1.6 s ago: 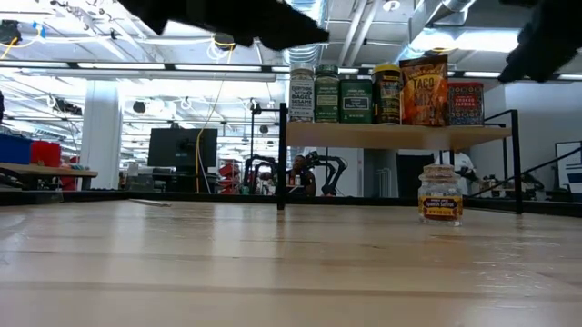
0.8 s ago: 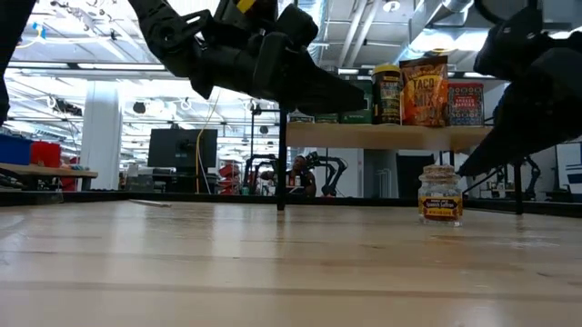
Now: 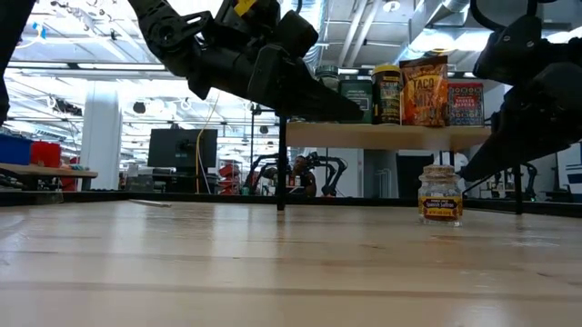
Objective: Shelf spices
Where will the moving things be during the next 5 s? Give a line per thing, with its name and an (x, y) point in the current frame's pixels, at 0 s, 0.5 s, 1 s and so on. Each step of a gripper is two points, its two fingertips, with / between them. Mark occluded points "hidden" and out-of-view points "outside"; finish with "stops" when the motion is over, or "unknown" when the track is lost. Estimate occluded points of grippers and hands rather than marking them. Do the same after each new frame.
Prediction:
glass saffron jar with cork lid: (440, 195) (440, 195) (439, 195) (438, 195) (434, 195) (432, 195) (428, 194) (422, 193) (419, 194) stops
robot's left gripper: (359, 114)/(354, 109) (358, 116)/(353, 112) (356, 122)/(351, 120) (355, 123)/(350, 121) (354, 125)/(349, 123) (353, 127)/(347, 126) (353, 127)/(347, 126) (353, 127)/(347, 126) (346, 141)/(337, 141) (340, 147)/(327, 146) (341, 147)/(328, 145)
robot's right gripper: (464, 176)/(462, 175) (451, 172)/(450, 172) (453, 173)/(451, 173) (440, 176)/(437, 174) (433, 184)/(431, 180) (431, 183)/(426, 178) (429, 181)/(426, 177) (431, 182)/(428, 179) (431, 185)/(425, 179) (417, 183)/(411, 179) (418, 187)/(410, 183)

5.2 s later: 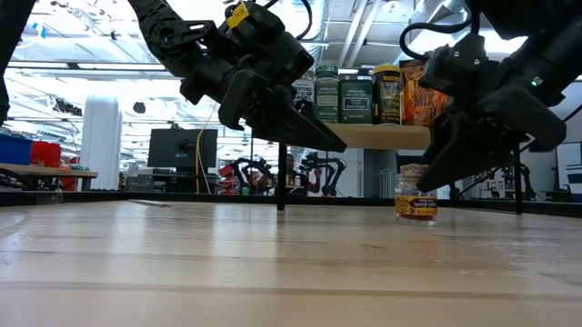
glass saffron jar with cork lid: (416, 195) (416, 195) (411, 195) (405, 193) (402, 194) (400, 194) (392, 194) (377, 194) (364, 193) (358, 193) (351, 188)
robot's left gripper: (341, 147)/(328, 145) (341, 147)/(328, 145) (341, 147)/(328, 146) (343, 144)/(330, 143) (343, 151)/(330, 150) (364, 184)/(351, 180) (362, 186)/(349, 183) (362, 186)/(349, 182) (361, 189)/(347, 185) stops
robot's right gripper: (418, 187)/(410, 183) (420, 191)/(410, 186) (411, 180)/(403, 177) (409, 178)/(402, 175) (408, 176)/(400, 173) (409, 182)/(399, 180) (401, 175)/(389, 174) (387, 198)/(375, 195) (370, 200)/(357, 196) (363, 193)/(347, 185) (354, 182)/(336, 177)

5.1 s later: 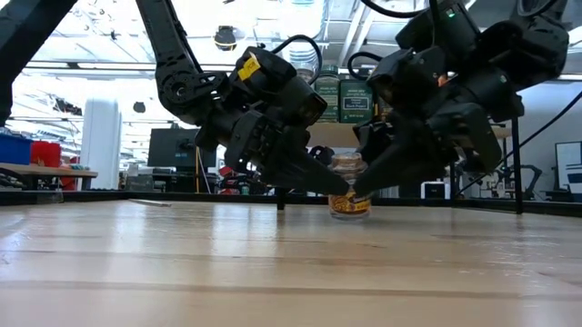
glass saffron jar with cork lid: (349, 187) (348, 188) (343, 188) (338, 189) (334, 193) (372, 193) (381, 194) stops
robot's left gripper: (360, 191)/(346, 188) (359, 191)/(345, 187) (357, 179)/(339, 167) (357, 183)/(339, 174) (354, 194)/(337, 191) (361, 182)/(347, 177) (362, 175)/(348, 169) (367, 167)/(354, 159) (361, 180)/(350, 176) stops
robot's right gripper: (352, 181)/(335, 177) (354, 184)/(341, 185) (366, 186)/(356, 190) (363, 187)/(356, 190) (358, 182)/(352, 186) (399, 168)/(389, 174) (399, 109)/(389, 116) (399, 121)/(385, 135) (390, 150)/(370, 158) (384, 161)/(365, 167) (376, 191)/(359, 192)

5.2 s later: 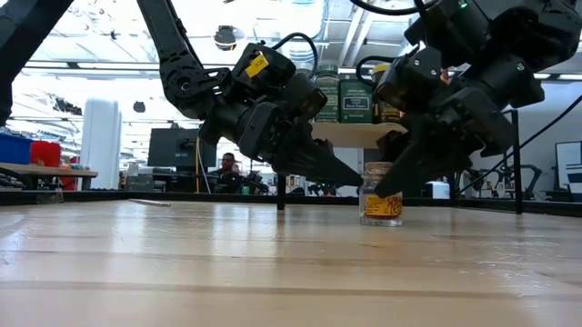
glass saffron jar with cork lid: (381, 194) (417, 156) (454, 117) (496, 100) (516, 85) (516, 77) (512, 78) (510, 93) (503, 96) (495, 101) (497, 113)
robot's left gripper: (359, 180)/(348, 175) (359, 179)/(349, 174) (362, 174)/(352, 168) (364, 171)/(356, 166) stops
robot's right gripper: (377, 191)/(360, 193) (377, 185)/(366, 192) (435, 106)/(425, 121) (494, 105)/(494, 111) (504, 81)/(510, 85) (504, 72)/(512, 77) (499, 73)/(511, 79) (493, 93)/(510, 95) (485, 93)/(503, 96) (479, 99)/(498, 100) (467, 102)/(491, 102)

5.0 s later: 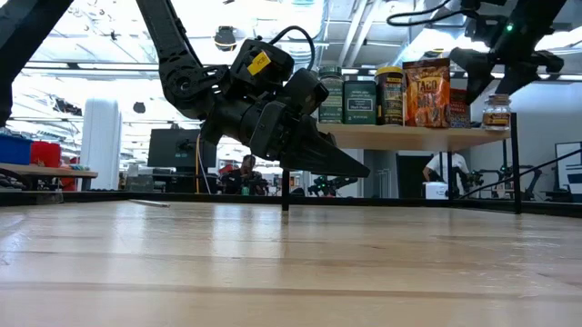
glass saffron jar with cork lid: (497, 113) (555, 199) (569, 204) (573, 204) (575, 204) (578, 204) (580, 204) (578, 205) (575, 205) (520, 204) (453, 203)
robot's right gripper: (467, 102)/(491, 102) (461, 69)/(480, 73) (527, 89)/(546, 93) (568, 131)/outside (565, 152)/outside outside outside outside outside (563, 204)/(563, 204) (576, 156)/(576, 156)

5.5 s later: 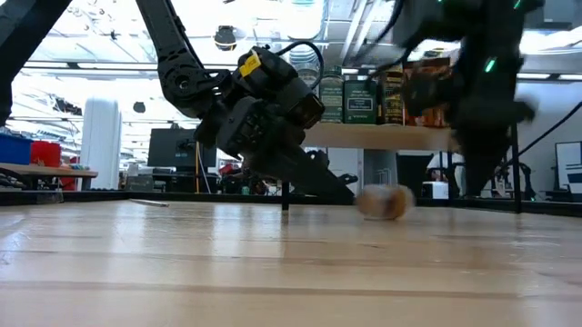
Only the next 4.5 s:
glass saffron jar with cork lid: (385, 202) (321, 199) (309, 197) (309, 198) (308, 199) (308, 198) (300, 199) (298, 198) (293, 198) (287, 198)
robot's left gripper: (347, 195)/(329, 184) (349, 195)/(334, 190) (267, 157)/(244, 144) (243, 141)/(232, 144) (257, 156)/(249, 168) (265, 167)/(255, 176) (277, 156)/(267, 161) (272, 161)/(262, 167) (268, 165)/(259, 170) (261, 172)/(252, 176)
robot's right gripper: (473, 195)/(473, 195) (444, 193)/(444, 193) (400, 152)/(401, 152) (328, 157)/(329, 157) (329, 179)/(330, 179) (321, 178)/(321, 178) (315, 190)/(315, 190) (326, 193)/(326, 193) (312, 184)/(312, 184) (308, 184)/(308, 184)

